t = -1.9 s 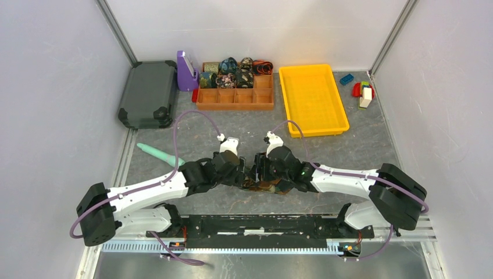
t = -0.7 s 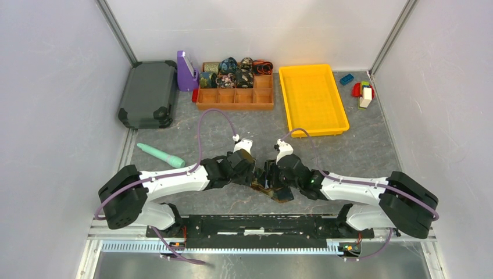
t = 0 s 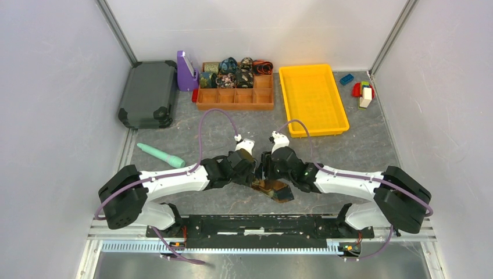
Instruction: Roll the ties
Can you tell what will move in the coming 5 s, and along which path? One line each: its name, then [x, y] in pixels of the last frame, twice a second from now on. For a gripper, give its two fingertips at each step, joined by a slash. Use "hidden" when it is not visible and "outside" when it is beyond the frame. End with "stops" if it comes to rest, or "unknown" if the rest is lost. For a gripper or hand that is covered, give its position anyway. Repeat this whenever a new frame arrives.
brown patterned tie: [270, 188] [269, 189] [269, 190] [270, 191] [271, 192] [267, 188] [258, 181] [254, 180] [252, 179] [250, 177] [244, 171]
robot's left gripper: [239, 173]/[252, 177] [239, 173]/[254, 178] [244, 175]/[258, 179] [249, 179]/[261, 183] [253, 180]/[261, 182] [250, 177]/[256, 179] [239, 172]/[247, 173] [235, 173]/[242, 174] [233, 174]/[240, 176] [230, 172]/[237, 174] [230, 170]/[237, 173]
robot's right gripper: [257, 170]/[266, 168] [260, 174]/[265, 173] [261, 175]/[265, 175] [262, 176]/[265, 176] [263, 176]/[266, 176] [262, 172]/[273, 169] [266, 184]/[271, 182] [262, 181]/[266, 179] [263, 179]/[268, 177] [274, 172]/[280, 170] [285, 164]/[291, 164]

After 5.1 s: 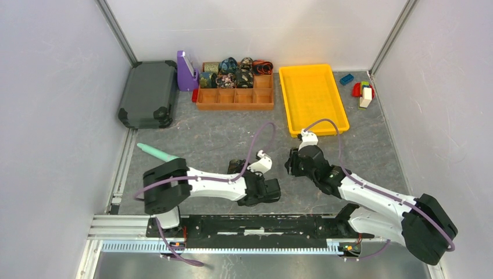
brown patterned tie: [242, 170] [244, 170] [245, 171] [246, 172] [246, 172] hidden [249, 177] stops
robot's left gripper: [232, 170]/[238, 173] [240, 172]/[244, 177] [242, 174]/[246, 179] [243, 176]/[251, 185] [245, 176]/[257, 187] [244, 169]/[260, 180] [229, 167]/[245, 173] [234, 169]/[249, 175] stops
robot's right gripper: [286, 164]/[292, 163] [288, 163]/[294, 162] [289, 163]/[295, 162] [289, 163]/[295, 162] [288, 160]/[294, 160] [284, 160]/[292, 159] [268, 167]/[280, 164] [259, 177]/[271, 174] [256, 180]/[267, 177] [254, 180]/[263, 179] [253, 178]/[260, 178]

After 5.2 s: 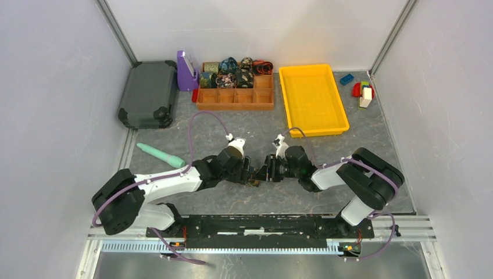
brown patterned tie: [250, 178] [248, 178] [247, 177] [247, 176] [246, 176] [244, 173] [241, 151] [245, 104] [258, 85] [263, 76] [264, 77]
robot's left gripper: [237, 172]/[249, 176] [235, 173]/[246, 176] [236, 175]/[246, 175] [236, 175]/[246, 175] [230, 176]/[246, 177] [219, 170]/[237, 170] [196, 161]/[216, 159] [187, 164]/[208, 163] stops
robot's right gripper: [253, 178]/[258, 178] [251, 178]/[257, 178] [249, 177]/[255, 177] [250, 177]/[253, 176] [249, 177]/[252, 177] [249, 174]/[252, 174] [247, 154]/[250, 154] [251, 102]/[254, 103] [264, 84]/[268, 85] [270, 77]/[274, 77] [270, 80]/[274, 80]

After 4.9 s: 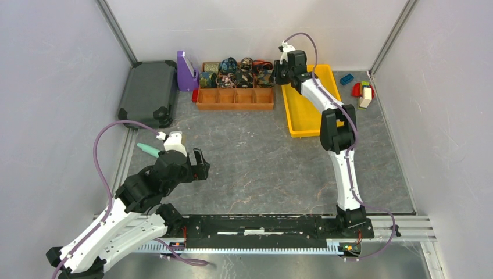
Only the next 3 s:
robot's right gripper: [271, 79]/[275, 79] [267, 82]/[271, 81] [265, 85]/[274, 82] [267, 78]/[283, 74] [281, 106]/[300, 99] [291, 148]/[309, 141] [290, 149]/[308, 142]

